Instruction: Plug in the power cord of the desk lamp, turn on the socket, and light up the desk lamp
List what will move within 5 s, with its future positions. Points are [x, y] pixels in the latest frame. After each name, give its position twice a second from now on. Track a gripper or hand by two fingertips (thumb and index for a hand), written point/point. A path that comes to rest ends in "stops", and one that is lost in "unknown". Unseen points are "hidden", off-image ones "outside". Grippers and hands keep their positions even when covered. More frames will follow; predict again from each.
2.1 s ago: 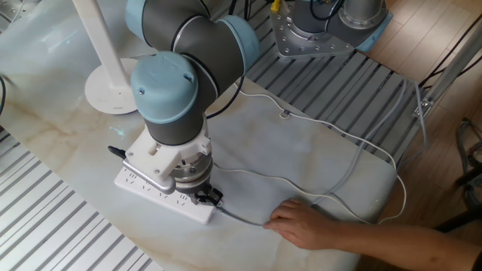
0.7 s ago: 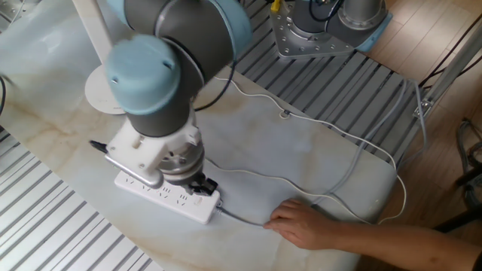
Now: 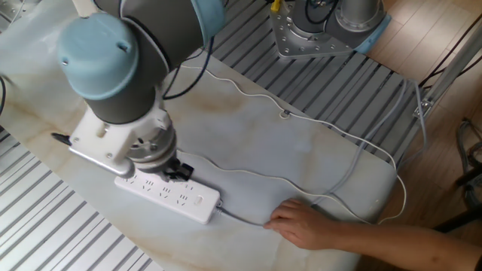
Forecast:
human hand: [279, 231]/[264, 226] [276, 230]/[265, 227] [276, 230]/[267, 228] [280, 231]/[270, 229] [284, 237]/[273, 236] [284, 241]/[272, 240] stops
gripper: [169, 176]/[168, 176] [156, 168]/[156, 168] [143, 154]/[142, 153] [124, 126]/[124, 126] [107, 107]/[107, 106] [100, 102]/[100, 102] [92, 90]/[92, 90] [91, 85]/[91, 85] [93, 88]/[93, 88] [94, 90]/[93, 90] [95, 92]/[94, 92]

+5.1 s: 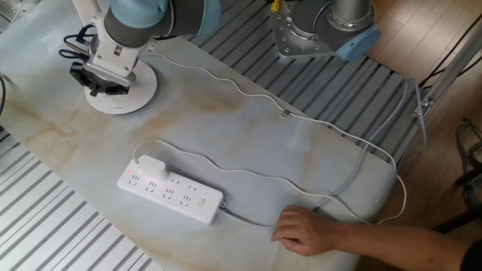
gripper: [95, 93]/[95, 92] [95, 94]/[95, 94] [95, 94]/[94, 94] [97, 95]/[96, 95] [98, 96]/[98, 96] [103, 84]/[102, 84] [109, 75]/[109, 75] [106, 75]/[106, 75] [102, 80]/[102, 80] [103, 84]/[103, 84] [104, 84]/[104, 84]

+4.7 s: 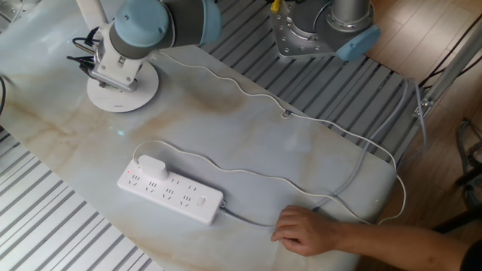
gripper: [104, 84]/[104, 84] [104, 85]/[103, 84] [101, 91]/[101, 91] [100, 94]/[100, 94] [112, 97]/[111, 97] [123, 99]/[122, 99] [134, 100]/[134, 100] [144, 99]/[143, 99] [149, 91]/[148, 91] [160, 89]/[159, 89] [182, 104]/[182, 104]

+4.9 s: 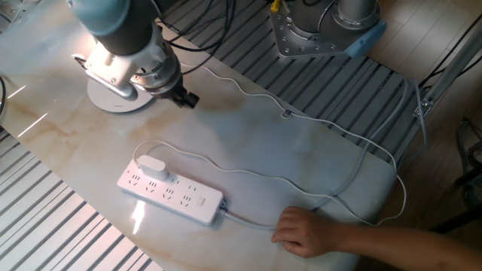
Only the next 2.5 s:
human hand: [283, 242]/[272, 241] [284, 243]/[273, 242] [292, 257]/[282, 255] [297, 269]/[287, 269] stops
gripper: [181, 102]/[181, 102] [183, 115]/[183, 115] [174, 123]/[174, 122] [178, 113]/[178, 113] [184, 115]/[184, 114] [185, 119]/[185, 119]

